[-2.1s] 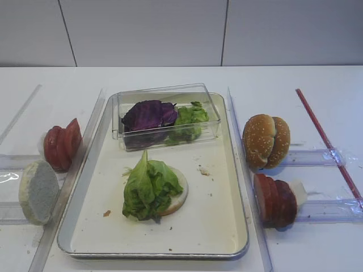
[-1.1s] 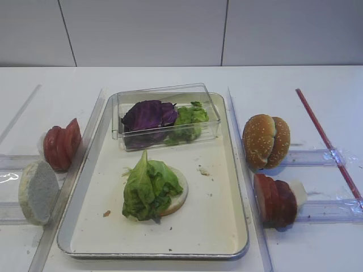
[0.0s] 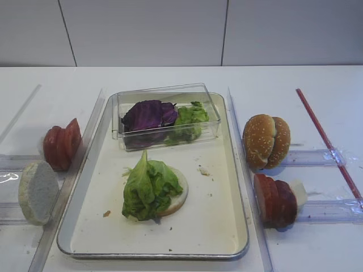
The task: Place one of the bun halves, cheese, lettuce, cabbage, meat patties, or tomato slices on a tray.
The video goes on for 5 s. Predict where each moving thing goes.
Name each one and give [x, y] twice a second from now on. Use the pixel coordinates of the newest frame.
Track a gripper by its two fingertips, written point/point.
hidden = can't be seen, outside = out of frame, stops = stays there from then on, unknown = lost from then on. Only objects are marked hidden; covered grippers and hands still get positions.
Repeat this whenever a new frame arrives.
red tomato slice: [72, 139] [72, 139] [72, 139] [72, 139] [72, 139] [72, 139] [72, 138] [71, 126] [71, 105] [93, 115] [120, 154]
robot's left gripper: outside outside/[28, 78] [55, 112]/[80, 115] [61, 128]/[85, 131] [67, 139]/[91, 142] [76, 139]/[90, 141] [71, 139]/[76, 140] [73, 124]/[78, 125] [69, 102]/[75, 102] [89, 114]/[94, 113] [119, 156]/[123, 155]

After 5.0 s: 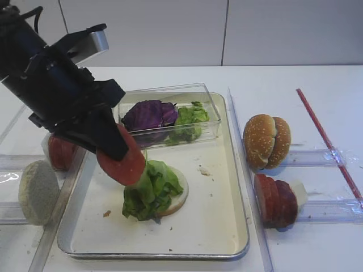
red tomato slice: [120, 154] [139, 160] [149, 163] [158, 167] [158, 167] [159, 172] [156, 175] [149, 174] [148, 178] [144, 181] [146, 183]
green lettuce leaf: [150, 189] [150, 189] [150, 189] [150, 190] [150, 190] [150, 191] [147, 191] [143, 191] stops
robot's left gripper: [119, 156]/[123, 155] [151, 161]/[155, 160] [155, 168]/[159, 166] [155, 167]/[159, 166] [155, 167]/[159, 166] [156, 175]/[160, 174] [153, 177]/[163, 173] [139, 172]/[155, 166] [149, 180]/[165, 175] [129, 180]/[147, 177] [127, 179]/[146, 178]

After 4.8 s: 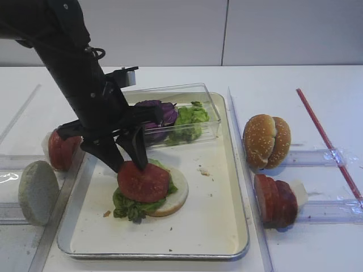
robot's left gripper: [124, 170]/[143, 168] [135, 185]/[154, 184] [127, 174]/[149, 174] [121, 149]/[144, 150] [68, 103]/[93, 105] outside outside outside outside stops

